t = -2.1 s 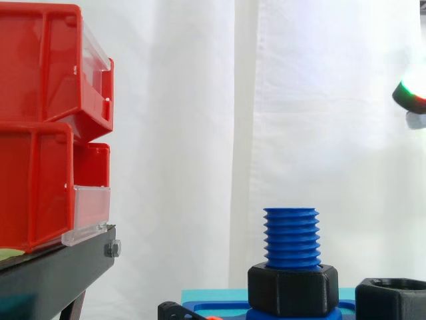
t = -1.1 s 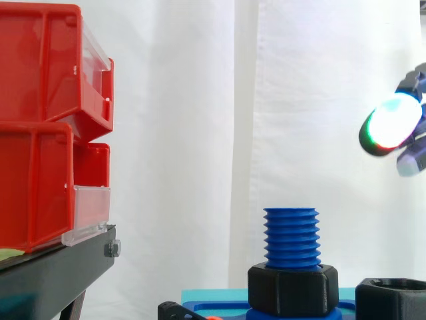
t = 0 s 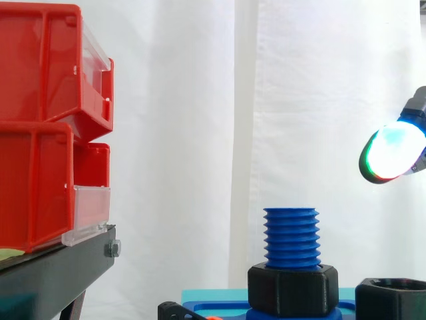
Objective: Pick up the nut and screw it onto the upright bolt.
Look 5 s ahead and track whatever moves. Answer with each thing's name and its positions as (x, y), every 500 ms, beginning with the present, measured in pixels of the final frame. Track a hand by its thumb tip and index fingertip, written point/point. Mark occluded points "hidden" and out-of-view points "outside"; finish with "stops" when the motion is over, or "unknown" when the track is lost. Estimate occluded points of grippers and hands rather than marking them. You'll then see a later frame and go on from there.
black hex nut: (399, 302) (399, 302) (399, 302) (399, 302) (399, 302) (399, 302) (399, 302) (394, 301) (389, 301) (387, 300) (385, 300)
five-fingered robot hand: (425, 163)/(378, 174) (425, 213)/(382, 218) (425, 225)/(374, 228) (425, 234)/(363, 234) (425, 254)/(356, 248) (425, 275)/(349, 266) (425, 294)/(349, 281) (425, 300)/(350, 285) (425, 302)/(350, 286) (425, 306)/(349, 288) (425, 310)/(348, 290)

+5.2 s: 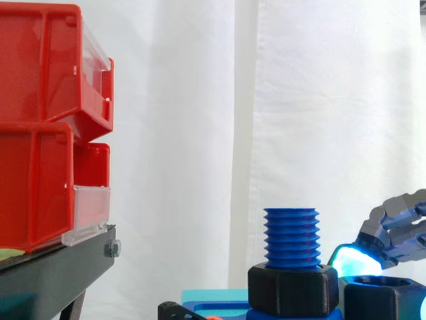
black hex nut: (384, 300) (384, 299) (384, 298) (402, 251) (401, 155) (356, 89) (311, 81) (294, 138) (292, 162) (290, 187) (294, 188)
five-fingered robot hand: (425, 311)/(347, 291) (424, 308)/(352, 290) (422, 304)/(357, 289) (425, 248)/(375, 258) (425, 137)/(373, 181) (387, 68)/(326, 121) (340, 65)/(284, 108) (319, 128)/(270, 155) (319, 154)/(269, 176) (319, 181)/(268, 197) (327, 183)/(270, 201)

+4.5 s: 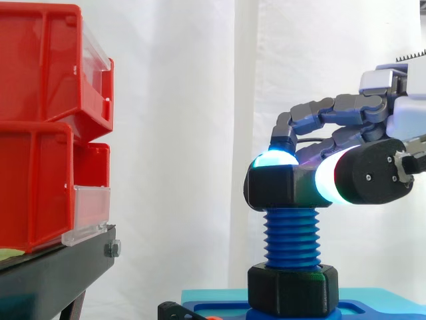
five-fingered robot hand: (319, 181)/(268, 197) (327, 183)/(270, 201) (330, 186)/(272, 206) (331, 186)/(273, 208) (330, 184)/(272, 207) (329, 182)/(271, 204) (330, 181)/(269, 203) (330, 181)/(268, 203) (327, 183)/(265, 205) (321, 181)/(262, 210) (322, 184)/(262, 212)

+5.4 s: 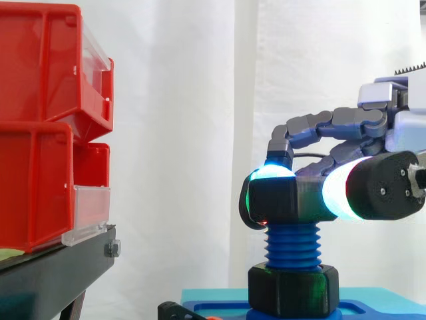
five-fingered robot hand: (327, 194)/(264, 215) (327, 196)/(264, 217) (327, 197)/(265, 220) (328, 197)/(265, 220) (329, 201)/(268, 227) (331, 205)/(256, 231) (315, 164)/(236, 213) (291, 67)/(218, 172) (292, 22)/(211, 159) (299, 34)/(218, 176) (306, 46)/(221, 187)

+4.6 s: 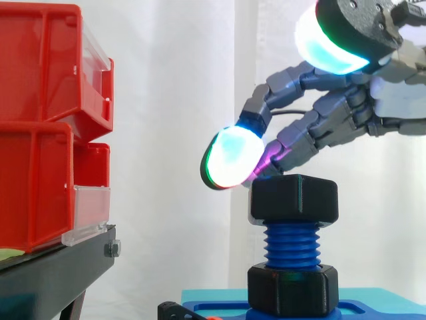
black hex nut: (294, 201) (294, 201) (292, 202) (294, 208) (294, 213) (290, 215) stops
five-fingered robot hand: (301, 39)/(220, 181) (307, 48)/(221, 189) (305, 60)/(230, 194) (303, 77)/(247, 201) (302, 99)/(269, 211) (308, 148)/(324, 244) (299, 106)/(277, 214) (293, 87)/(241, 202) (287, 68)/(204, 190) (285, 61)/(188, 189) (292, 76)/(202, 207)

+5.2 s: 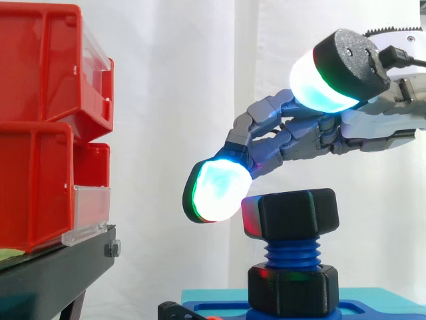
five-fingered robot hand: (296, 83)/(208, 215) (298, 85)/(218, 215) (297, 102)/(252, 220) (302, 130)/(303, 227) (296, 65)/(280, 169) (291, 38)/(224, 147) (297, 38)/(199, 151) (314, 63)/(206, 176) (323, 74)/(208, 189) (328, 90)/(214, 204) (333, 115)/(221, 217)

